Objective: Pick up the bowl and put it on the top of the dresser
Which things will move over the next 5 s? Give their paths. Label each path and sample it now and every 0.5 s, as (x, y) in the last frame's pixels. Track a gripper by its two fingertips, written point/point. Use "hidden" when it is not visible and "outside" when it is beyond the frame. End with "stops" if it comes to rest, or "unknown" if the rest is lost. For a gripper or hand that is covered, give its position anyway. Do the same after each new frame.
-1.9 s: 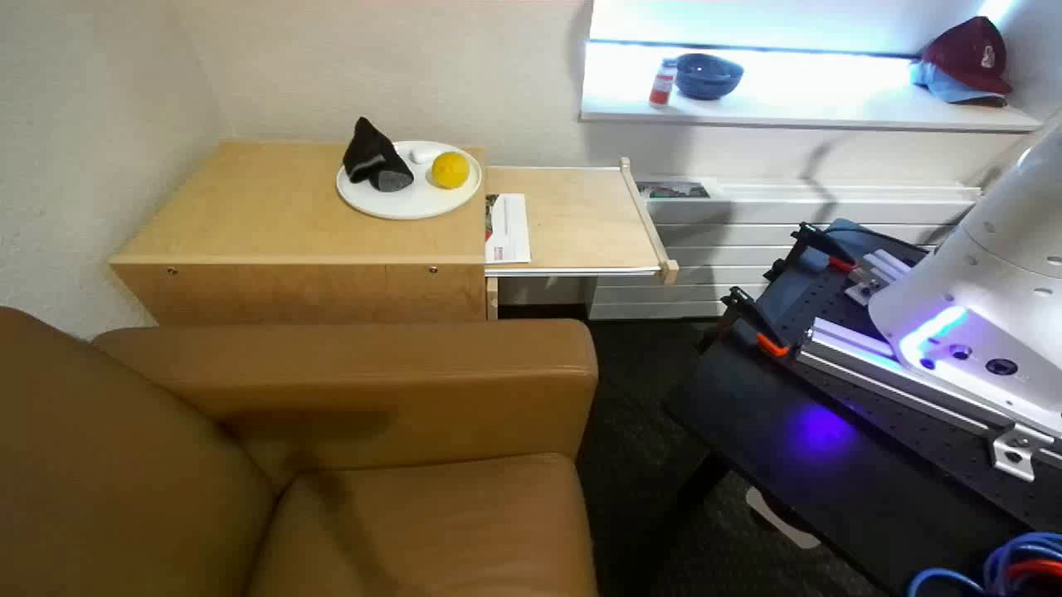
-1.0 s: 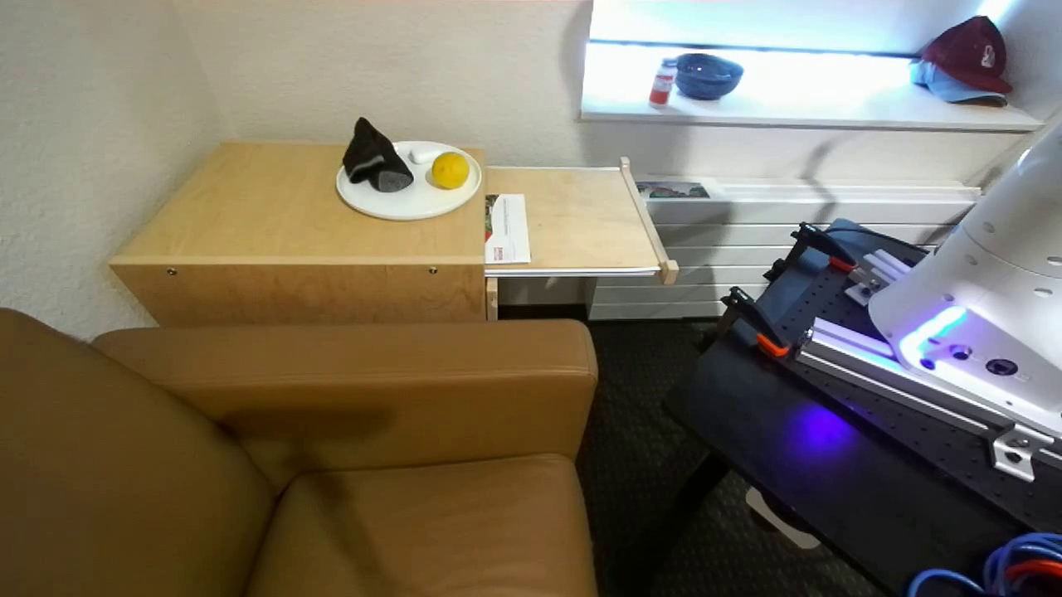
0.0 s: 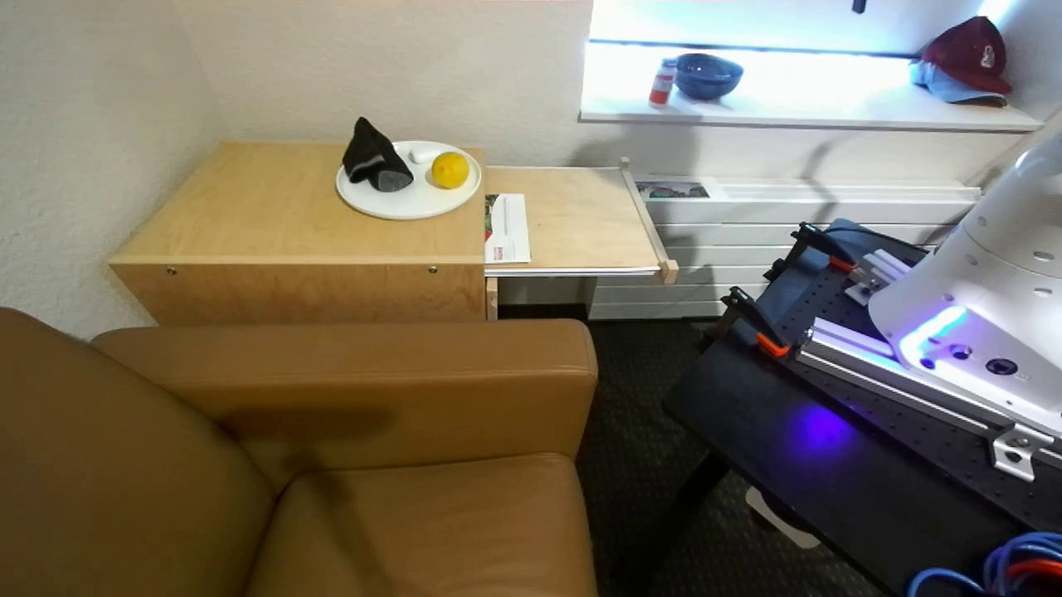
gripper: outside/(859, 11) outside/(834, 7) outside/(811, 10) (805, 25)/(757, 25) (774, 47)/(741, 39) (761, 52)/(732, 40) (739, 80)/(721, 63) (739, 84)/(722, 68) (735, 96)/(721, 81) (724, 98)/(718, 92) (731, 93)/(729, 91)

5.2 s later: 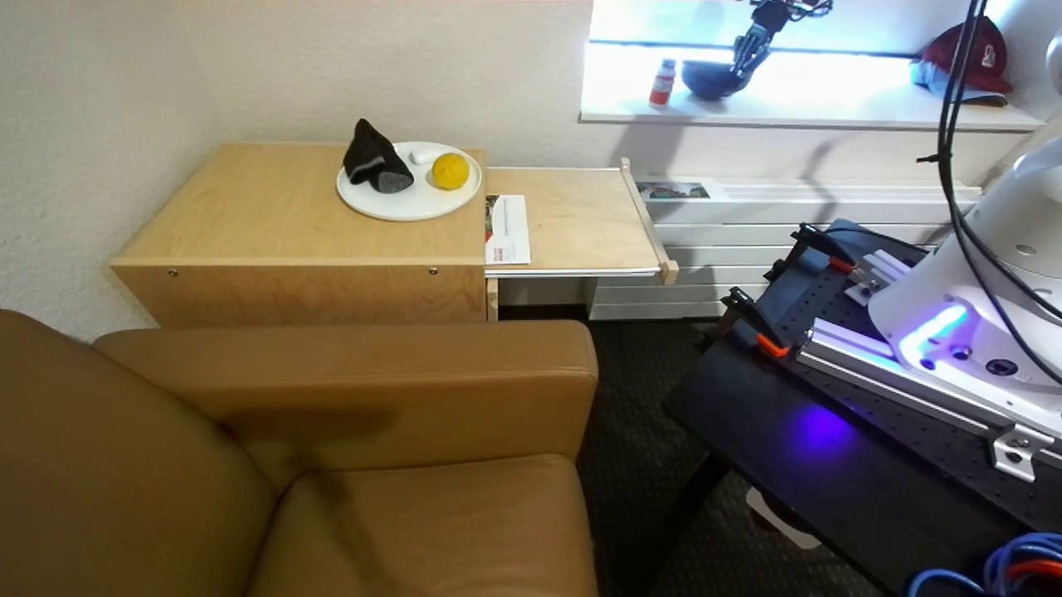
dark blue bowl: (715, 80) (734, 52) (747, 29) (777, 24) (776, 59) (727, 82) (672, 98) (624, 113) (621, 149) (614, 165) (604, 174)
gripper: (733, 89)/(731, 87) (751, 66)/(749, 65) (774, 47)/(772, 45) (825, 39)/(821, 37) (826, 59)/(821, 58) (810, 103)/(806, 103) (692, 106)/(688, 104) (667, 131)/(664, 130) (670, 162)/(666, 161) (667, 180)/(663, 179) (655, 182)/(650, 182)

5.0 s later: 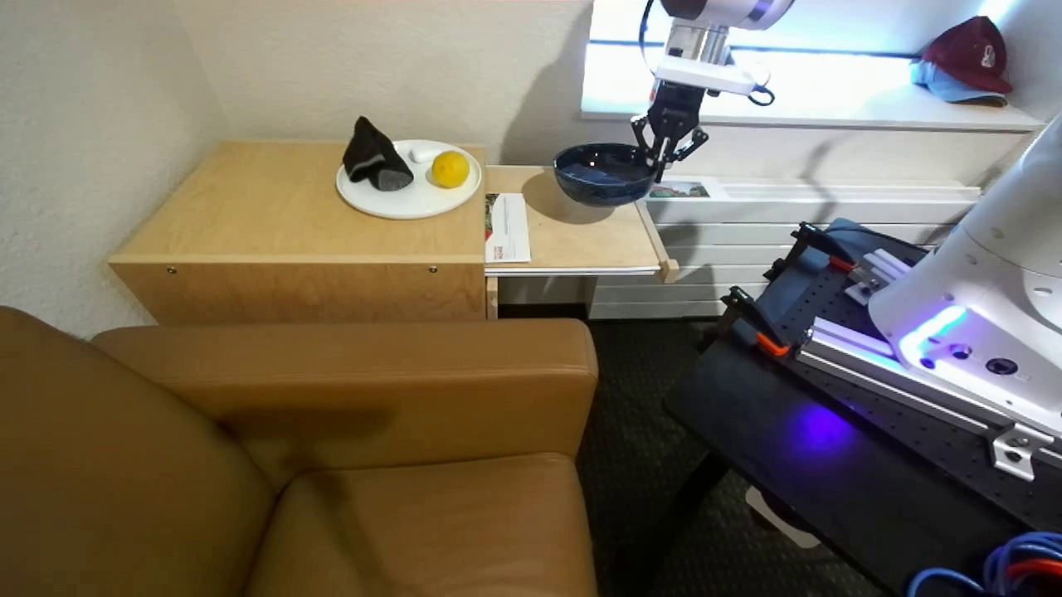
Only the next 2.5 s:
dark blue bowl: (604, 174) (602, 179) (598, 190) stops
gripper: (655, 182)/(650, 182) (653, 186)/(649, 185) (643, 203)/(639, 202) (645, 210)/(641, 208) (647, 207)/(637, 204) (677, 211)/(643, 205)

